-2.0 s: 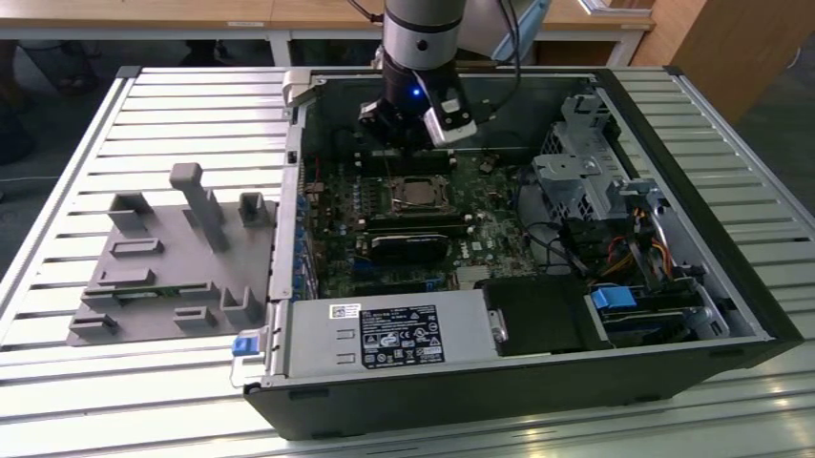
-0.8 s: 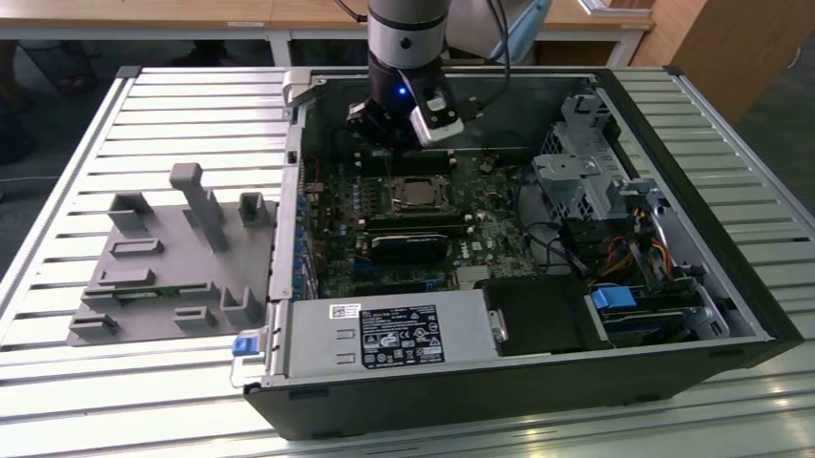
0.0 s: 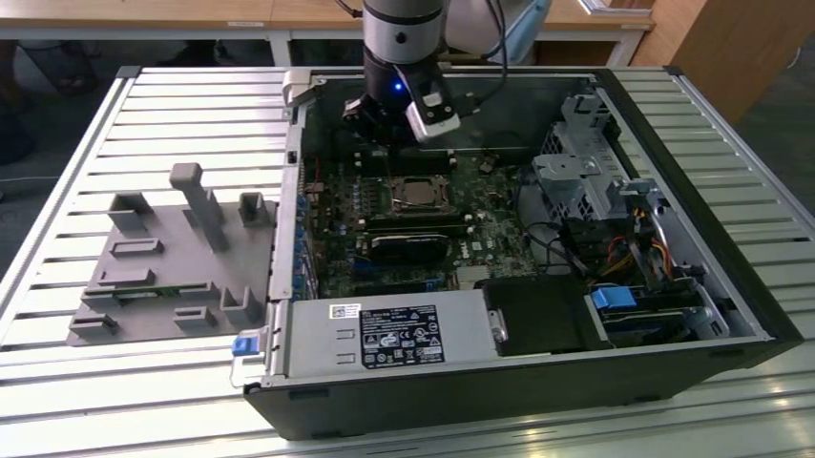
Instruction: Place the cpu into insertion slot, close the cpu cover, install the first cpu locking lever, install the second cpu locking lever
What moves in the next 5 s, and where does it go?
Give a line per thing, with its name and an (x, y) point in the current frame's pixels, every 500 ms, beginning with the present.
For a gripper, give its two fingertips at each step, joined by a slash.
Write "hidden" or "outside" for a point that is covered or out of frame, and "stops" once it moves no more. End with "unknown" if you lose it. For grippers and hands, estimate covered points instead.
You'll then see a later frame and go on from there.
gripper: (394, 165)/(394, 165) (383, 165)/(383, 165) (378, 165)/(378, 165) (376, 161)/(376, 161) (375, 158)/(374, 158) (375, 155)/(374, 154) (377, 153)/(377, 153) (386, 153)/(386, 153) (400, 153)/(400, 153) (409, 153)/(408, 153) (409, 154)/(409, 154)

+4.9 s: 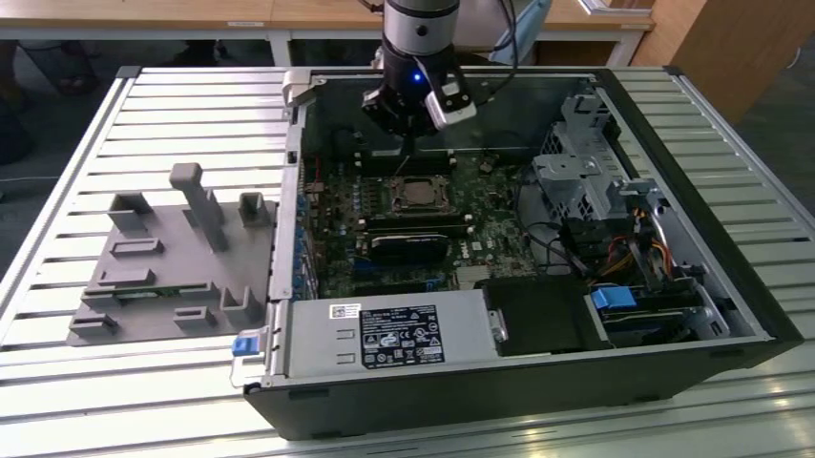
gripper: (409, 154)/(409, 154) (409, 153)/(409, 153) (410, 156)/(410, 156) (414, 158)/(414, 158) (418, 158)/(418, 158) (422, 159)/(422, 159) (423, 160)/(423, 160) (425, 162)/(424, 162) stops

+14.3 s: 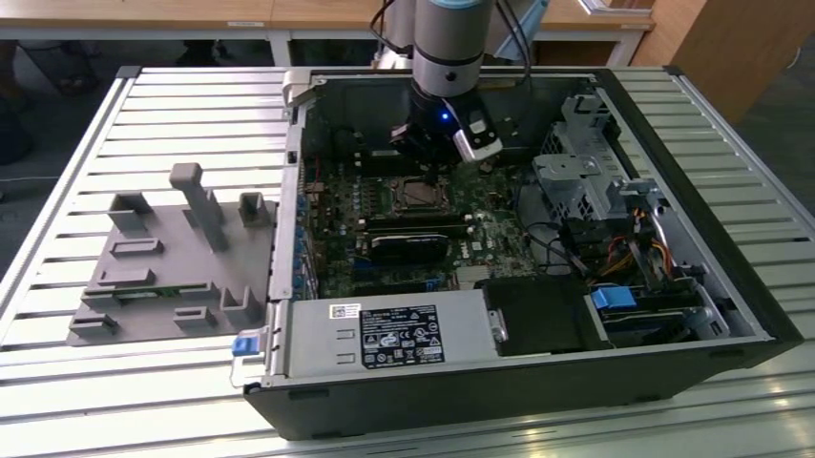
gripper: (432, 181)/(432, 181) (433, 183)/(432, 183) (433, 185)/(433, 185) (433, 182)/(433, 182) (435, 175)/(434, 175) (436, 180)/(436, 180) (436, 186)/(436, 186) (435, 188)/(435, 188) (436, 194)/(436, 194) (437, 200)/(437, 200) (432, 202)/(432, 202)

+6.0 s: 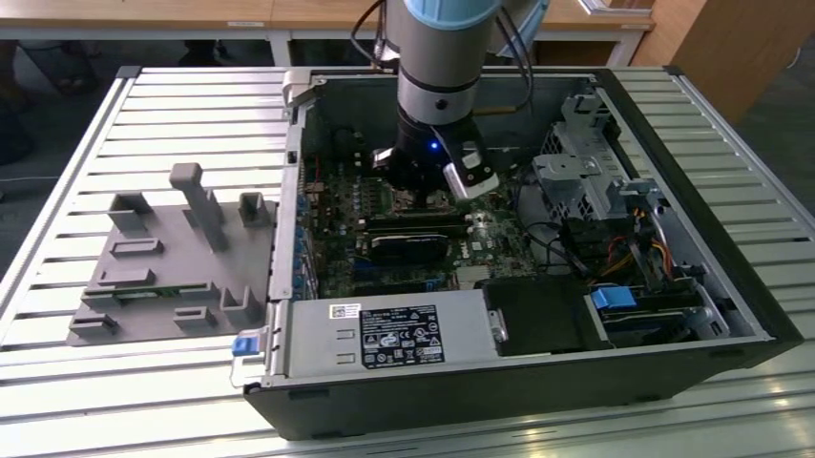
gripper: (419, 206)/(419, 206) (413, 208)/(413, 208) (410, 211)/(410, 211) (410, 211)/(409, 211) (408, 211)/(408, 211) (406, 213)/(406, 213) (404, 214)/(403, 214) (401, 216)/(401, 216) stops

